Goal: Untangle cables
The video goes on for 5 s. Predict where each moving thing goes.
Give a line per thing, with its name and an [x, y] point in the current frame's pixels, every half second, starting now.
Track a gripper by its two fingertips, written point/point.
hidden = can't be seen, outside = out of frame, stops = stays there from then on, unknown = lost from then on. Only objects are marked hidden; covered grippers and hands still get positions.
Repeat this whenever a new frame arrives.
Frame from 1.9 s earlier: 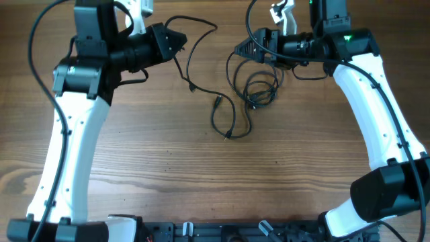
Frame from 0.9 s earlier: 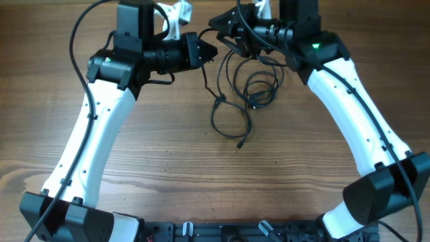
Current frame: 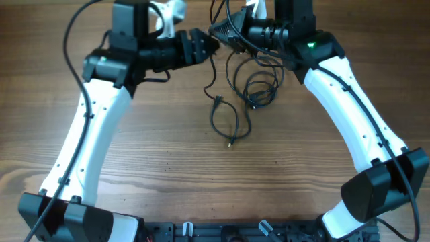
thin black cable: [220, 73] [267, 18] [341, 48] [382, 72] [410, 93] [404, 104] stops
long black cable: [247, 95] [247, 95] [247, 95] [247, 95] [247, 95] [247, 95] [247, 95] [247, 96] [246, 96] [246, 92] [257, 88]
short black cable: [255, 81] [255, 81] [255, 81] [255, 81] [255, 81] [255, 81] [255, 81] [256, 81] [259, 79] [257, 67] [251, 51]
robot's left gripper: [200, 50]/[217, 45] [153, 57]/[173, 45] [152, 58]/[172, 45] [167, 61]/[188, 50] [176, 61]/[197, 51] [211, 75]/[228, 72] [235, 92]/[245, 90] [235, 88]/[242, 86] [240, 83]/[240, 82] [253, 54]/[253, 54] [236, 36]/[236, 36]
robot's right gripper: [212, 30]/[212, 30] outside [364, 0]/[364, 0] outside [415, 29]/outside [336, 42]/[355, 63] [316, 51]/[340, 68] [314, 57]/[338, 75] [314, 57]/[338, 75] [303, 54]/[323, 66] [289, 55]/[300, 62]

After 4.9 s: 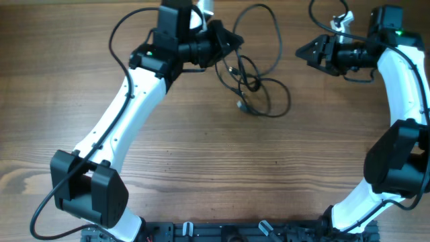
long black cable: [259, 89] [251, 86] [247, 82] [247, 82] [260, 77] [282, 71] [279, 83] [242, 79] [247, 89] [263, 99] [265, 99]
short black cable: [253, 52] [244, 47] [238, 42] [231, 49] [210, 65] [192, 73] [180, 72] [110, 61] [133, 53] [185, 56] [199, 59]
robot's left gripper: [242, 41]/[242, 41] [234, 33]/[234, 33] [227, 28]/[227, 28] [227, 28]/[227, 27] [185, 58]/[186, 58] [162, 64]/[162, 64] [150, 62]/[151, 62] [75, 52]/[75, 52] [99, 45]/[99, 45] [177, 46]/[177, 46] [172, 41]/[172, 41]
robot's right gripper: [296, 54]/[307, 62] [264, 66]/[272, 66] [254, 72]/[261, 71] [251, 72]/[254, 72] [279, 47]/[279, 47] [386, 38]/[386, 38] [368, 52]/[368, 52] [353, 60]/[353, 60] [349, 61]/[349, 61] [315, 55]/[324, 62] [260, 67]/[275, 69]

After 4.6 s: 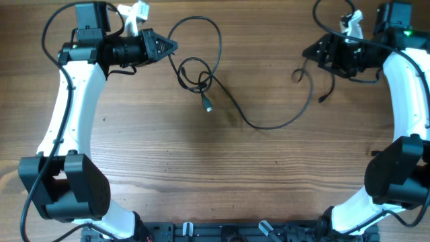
long black cable: [266, 101] [264, 99] [262, 97] [262, 95] [269, 88] [269, 70] [269, 76] [269, 82] stops
short black cable: [196, 57] [200, 60] [204, 62] [210, 65] [211, 61] [213, 45] [211, 47] [209, 49] [208, 51] [210, 51] [212, 51]
robot's left gripper: [177, 46]/[177, 46] [172, 41]/[172, 40] [188, 50]/[188, 50] [200, 53]/[200, 53] [200, 54]/[200, 54] [181, 72]/[181, 72] [181, 63]/[181, 63] [191, 39]/[191, 39] [189, 40]/[189, 39] [195, 42]/[195, 41] [197, 53]/[197, 53]
robot's right gripper: [304, 54]/[319, 64] [249, 69]/[263, 69] [210, 69]/[221, 69] [207, 58]/[219, 65] [206, 57]/[206, 58] [238, 20]/[238, 20] [262, 44]/[262, 44] [241, 55]/[248, 59] [223, 63]/[231, 66] [208, 61]/[214, 64] [212, 25]/[212, 25]

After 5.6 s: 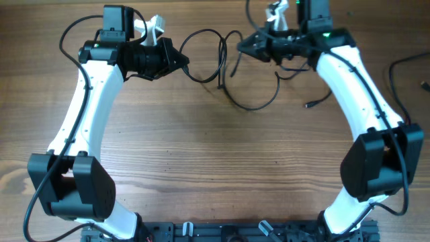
long black cable: [270, 86] [267, 86] [267, 87] [267, 87] [267, 89] [270, 89] [266, 90] [259, 92] [256, 93] [254, 94] [278, 82]
short black cable: [212, 57] [211, 57] [204, 56] [204, 63] [211, 68] [219, 79] [211, 89] [190, 92] [182, 81] [168, 81] [172, 80]
robot's left gripper: [188, 61]/[188, 61] [206, 50]/[206, 50] [187, 45]/[187, 44] [187, 50]/[187, 50] [203, 57]/[203, 57] [191, 69]/[191, 69] [174, 73]/[175, 73] [170, 62]/[170, 62] [146, 49]/[146, 49] [138, 53]/[138, 53] [137, 53]/[138, 53]
robot's right gripper: [235, 47]/[235, 47] [205, 51]/[205, 51] [200, 46]/[212, 53] [214, 47]/[226, 51] [227, 44]/[232, 43] [248, 54]/[248, 54] [300, 34]/[301, 35] [283, 37]/[296, 39] [258, 55]/[272, 60] [271, 88]/[285, 94] [283, 74]/[284, 74]

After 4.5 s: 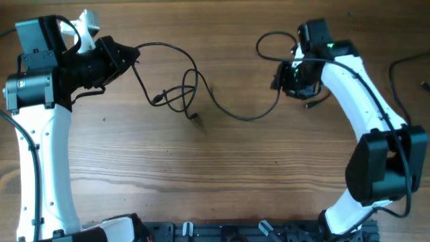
long black cable: [254, 94] [278, 82] [302, 71] [349, 60] [403, 63] [409, 81] [409, 87] stops
short black cable: [168, 81] [172, 80] [176, 79] [144, 88] [108, 99] [165, 80] [226, 72] [234, 84] [240, 86] [260, 70] [355, 70]
robot's left gripper: [138, 53]/[138, 53] [137, 53]/[138, 53] [137, 53]/[137, 53] [114, 65]/[115, 65] [73, 79]/[73, 79] [155, 50]/[155, 50] [201, 42]/[201, 42] [210, 52]/[210, 52] [210, 52]/[210, 52] [196, 59]/[207, 52] [180, 64]/[194, 55]
robot's right gripper: [271, 88]/[285, 94] [283, 74]/[284, 74] outside outside outside outside [304, 29]/[321, 29] [237, 64]/[246, 44] [229, 53]/[229, 53] [251, 37]/[252, 37] [401, 26]/[401, 26]

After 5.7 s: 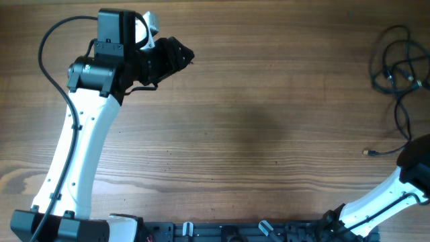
robot's left gripper: [177, 63]/[193, 54] [165, 65]/[193, 49] [163, 65]/[192, 49] [163, 65]/[192, 49] [163, 65]/[192, 49] [163, 65]/[192, 49] [163, 65]/[192, 49] [163, 65]/[192, 49] [163, 65]/[192, 49] [156, 69]/[185, 53] [77, 90]/[110, 76]
robot's right gripper: outside [372, 12]/[403, 31] [325, 36]/[362, 40] [328, 38]/[368, 34] [330, 23]/[382, 5] [311, 98]/[357, 80] [293, 128]/[334, 109] [283, 137]/[318, 120] stops

